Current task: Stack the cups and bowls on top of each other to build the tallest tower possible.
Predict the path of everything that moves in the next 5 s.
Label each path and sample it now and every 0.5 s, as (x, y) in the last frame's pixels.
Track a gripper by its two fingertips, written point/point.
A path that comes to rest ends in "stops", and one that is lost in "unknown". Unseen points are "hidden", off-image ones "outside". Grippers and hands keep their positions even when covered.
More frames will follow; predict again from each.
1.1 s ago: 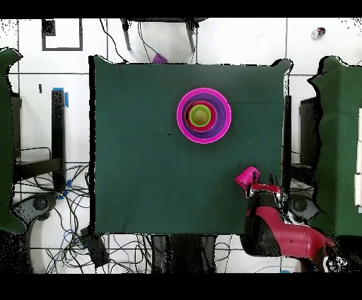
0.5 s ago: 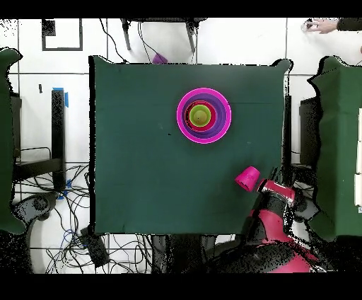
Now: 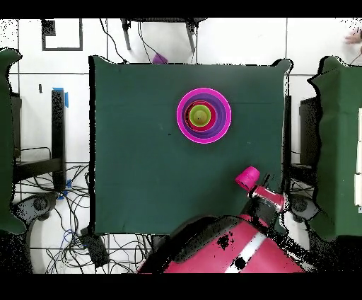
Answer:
gripper: (274, 173)/(285, 179) (260, 182)/(271, 187) (251, 188)/(261, 194) (242, 196)/(252, 201) (237, 203)/(247, 208) (239, 205)/(248, 210) (245, 200)/(254, 205) (251, 191)/(261, 196) (256, 180)/(266, 185) (258, 177)/(268, 182) (254, 182)/(264, 187)

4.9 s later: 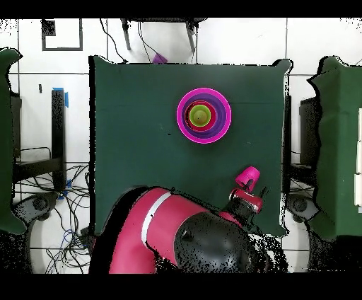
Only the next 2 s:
gripper: (254, 182)/(264, 187) (245, 186)/(255, 191) (244, 189)/(254, 194) (243, 192)/(253, 197) (248, 188)/(258, 192)

